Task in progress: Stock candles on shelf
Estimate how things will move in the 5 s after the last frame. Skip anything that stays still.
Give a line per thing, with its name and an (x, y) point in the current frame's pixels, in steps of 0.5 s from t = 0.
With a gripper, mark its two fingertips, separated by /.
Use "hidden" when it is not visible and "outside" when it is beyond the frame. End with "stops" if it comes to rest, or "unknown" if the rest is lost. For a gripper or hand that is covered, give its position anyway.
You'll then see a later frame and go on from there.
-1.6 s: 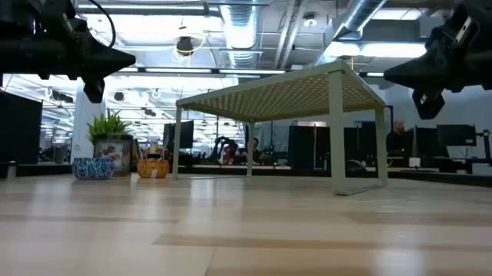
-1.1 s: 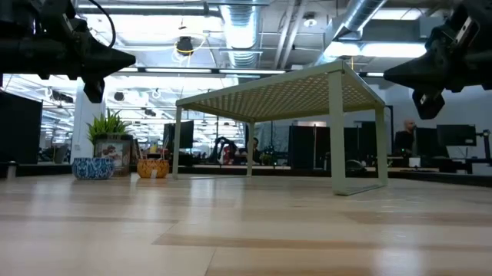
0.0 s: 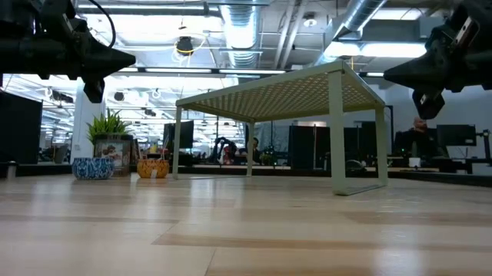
robot's left gripper: (134, 62)/(134, 61) (134, 57)/(134, 56) (135, 55)/(135, 55) (135, 53)/(135, 53) (136, 56)/(136, 55) (136, 59)/(135, 52) (136, 61)/(135, 49) (137, 65)/(134, 43) (142, 89)/(142, 60) (145, 77)/(143, 48) (144, 69)/(136, 37)
robot's right gripper: (384, 77)/(384, 77) (384, 79)/(384, 79) (382, 80)/(382, 80) (382, 53)/(382, 53) (404, 9)/(404, 9) outside outside outside outside outside outside

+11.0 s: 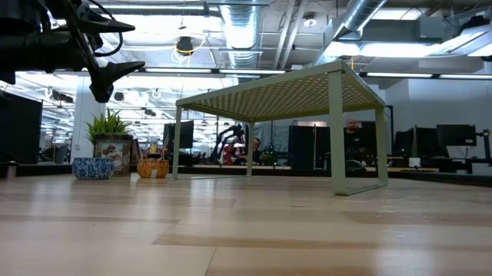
shiny candle jar: hidden hidden hidden hidden hidden hidden hidden (368, 32) (296, 53) (273, 73) (261, 83)
robot's right gripper: outside outside outside outside outside outside outside/(477, 35) (362, 11)/(349, 29) (281, 56)/(283, 67) (264, 84)/(271, 91) (258, 83)/(264, 90)

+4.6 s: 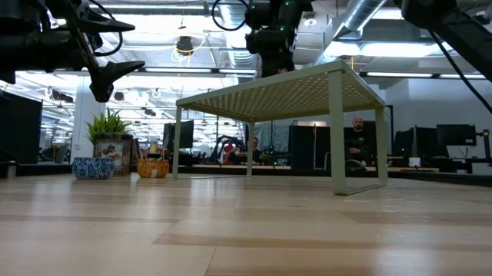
shiny candle jar: (269, 77) (259, 84) stops
robot's right gripper: (265, 85)/(271, 92) (256, 82)/(262, 89) (256, 76)/(262, 83) (301, 12)/(304, 30) outside outside outside outside outside outside outside

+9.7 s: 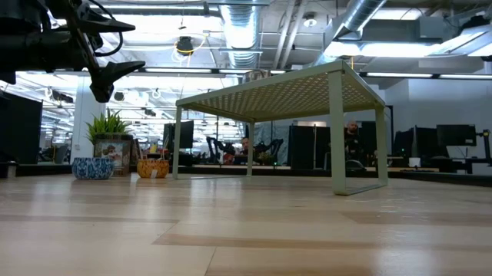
silver metal candle jar: hidden hidden hidden hidden (490, 32) (434, 125) (405, 151) (387, 162) (386, 162) (414, 162) (460, 163)
robot's right gripper: outside outside outside outside outside/(464, 25) outside/(387, 27) (452, 22)/(417, 40) (440, 87)/(399, 89) (427, 141)/(386, 132) outside/(435, 143) outside/(441, 95)

